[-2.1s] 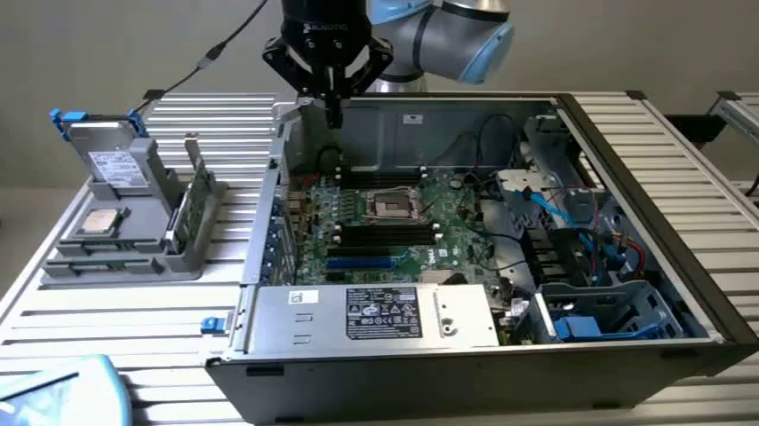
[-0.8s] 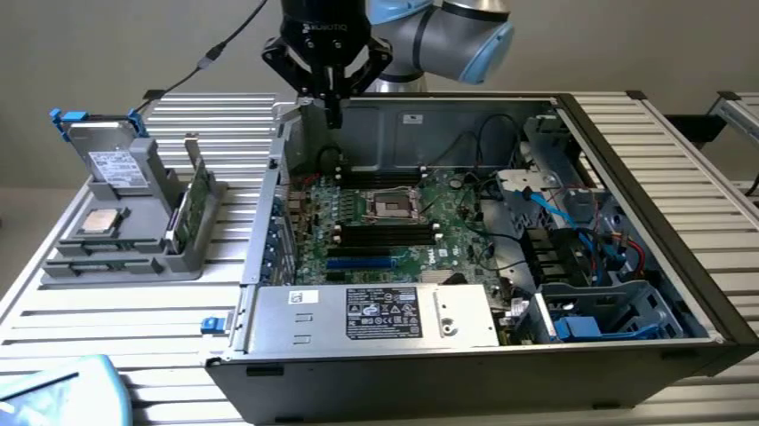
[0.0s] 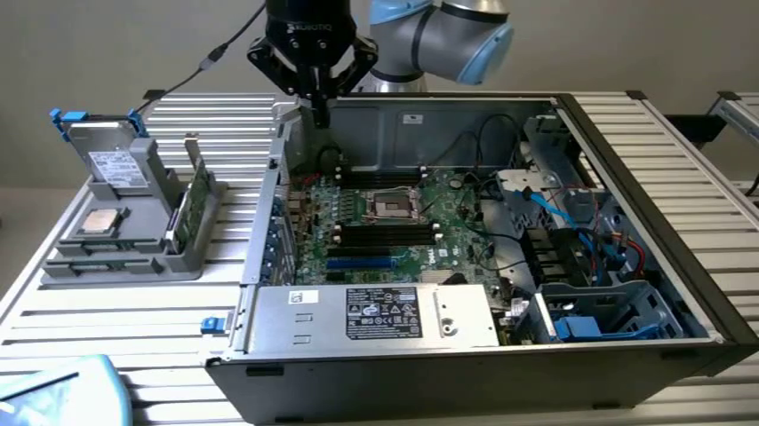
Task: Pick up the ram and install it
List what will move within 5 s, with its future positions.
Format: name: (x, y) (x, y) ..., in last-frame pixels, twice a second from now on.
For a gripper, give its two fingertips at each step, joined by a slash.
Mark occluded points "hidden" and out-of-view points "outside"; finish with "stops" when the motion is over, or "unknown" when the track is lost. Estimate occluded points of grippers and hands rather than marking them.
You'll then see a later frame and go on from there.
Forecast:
gripper: (324, 122)/(323, 122) (311, 122)/(310, 122) (297, 122)/(296, 122) (282, 122)/(281, 122) (265, 122)/(264, 122) (246, 123)/(245, 123) (226, 123)/(226, 123) (212, 123)/(211, 123) (199, 123)/(199, 123) (188, 123)/(187, 123) (174, 123)/(174, 123)

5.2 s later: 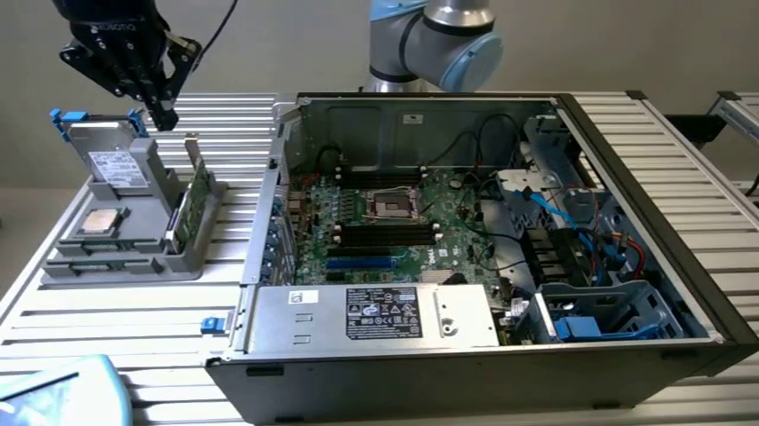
gripper: (167, 123)/(167, 123) (151, 123)/(150, 123) (136, 123)/(136, 123) (125, 124)/(124, 124) (114, 124)/(113, 124) (102, 125)/(102, 125) (91, 128)/(91, 128) (85, 131)/(85, 131) (81, 135)/(80, 135) (76, 138)/(76, 137) (70, 140)/(70, 140)

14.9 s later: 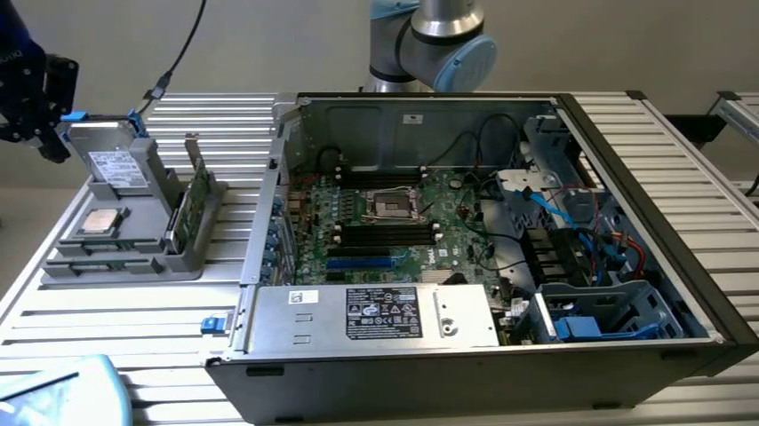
gripper: (58, 154)/(57, 155) (58, 156)/(57, 156) (58, 157)/(57, 157) (58, 158)/(57, 158) (58, 159)/(57, 159) (58, 160)/(57, 160) (57, 160)/(57, 160) (61, 155)/(54, 165) (62, 152)/(52, 168) (63, 155)/(52, 171) (65, 161)/(54, 176)

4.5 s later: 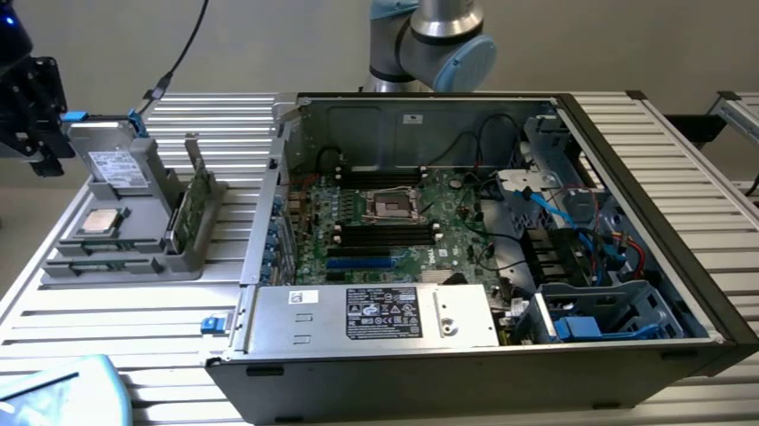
gripper: (63, 155)/(52, 171) (65, 161)/(54, 176) (68, 167)/(57, 182) (71, 173)/(61, 188) (74, 178)/(65, 194) (76, 184)/(67, 199) (78, 189)/(69, 205) (79, 195)/(70, 210) (80, 200)/(71, 215) (82, 205)/(73, 221) (84, 211)/(76, 227)

